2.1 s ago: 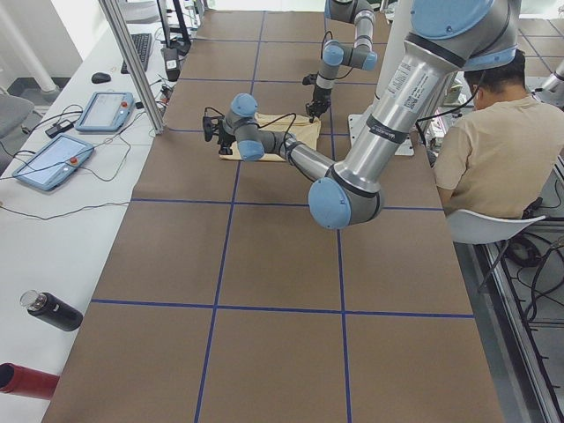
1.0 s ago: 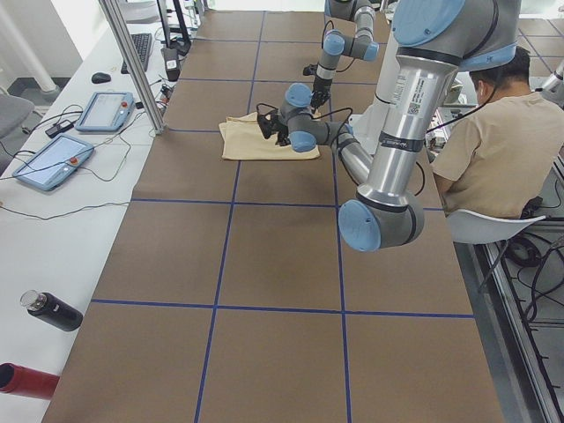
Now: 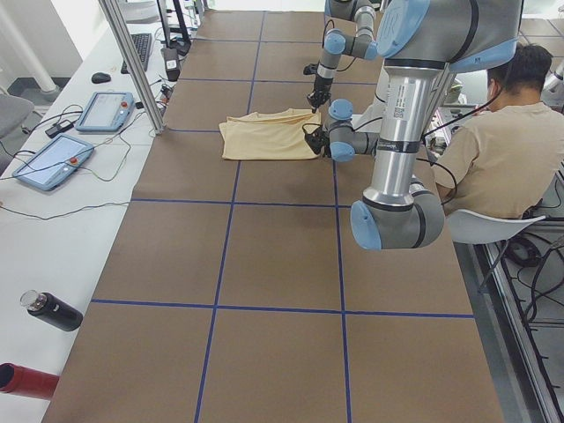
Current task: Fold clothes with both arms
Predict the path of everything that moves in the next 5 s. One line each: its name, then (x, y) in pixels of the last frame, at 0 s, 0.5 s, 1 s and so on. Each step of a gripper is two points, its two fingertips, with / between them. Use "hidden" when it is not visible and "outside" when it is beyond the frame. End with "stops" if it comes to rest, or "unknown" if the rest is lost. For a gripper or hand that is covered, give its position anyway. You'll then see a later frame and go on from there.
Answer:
pale yellow shirt: (271, 137) (271, 137) (271, 137) (271, 136) (275, 133) (274, 132) (269, 133) (264, 133) (260, 134) stops
robot's left gripper: (324, 156)/(319, 149) (321, 155)/(317, 149) (320, 156)/(317, 151) (319, 149)/(319, 149) (324, 130)/(324, 130) (294, 118)/(294, 118) (255, 127)/(255, 127) (241, 138)/(241, 138) (236, 147)/(236, 147) (233, 152)/(233, 152) (228, 156)/(226, 150)
robot's right gripper: (314, 113)/(315, 113) (314, 113)/(314, 113) (314, 113)/(314, 113) (314, 112)/(314, 112) (319, 98)/(320, 98) (295, 89)/(296, 88) (260, 99)/(260, 98) (241, 107)/(242, 106) (232, 114)/(237, 113) (231, 115)/(236, 113) (217, 106)/(233, 101)

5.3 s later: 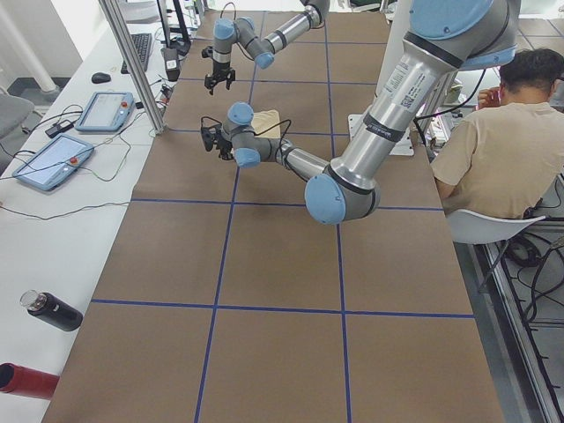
robot's left gripper: (219, 157)/(217, 149) (221, 166)/(221, 158) (224, 189)/(226, 180) (228, 227)/(238, 204) (230, 273)/(246, 249) (221, 304)/(238, 276) (229, 306)/(244, 277) (233, 304)/(248, 275) (228, 300)/(244, 271) stops
robot's right gripper: (212, 92)/(227, 87) (217, 65)/(229, 59) (226, 42)/(235, 35) (248, 28)/(253, 20) (268, 14)/(269, 7) (277, 12)/(276, 4) (277, 11)/(276, 4) (278, 13)/(278, 5) (280, 12)/(279, 5) stops

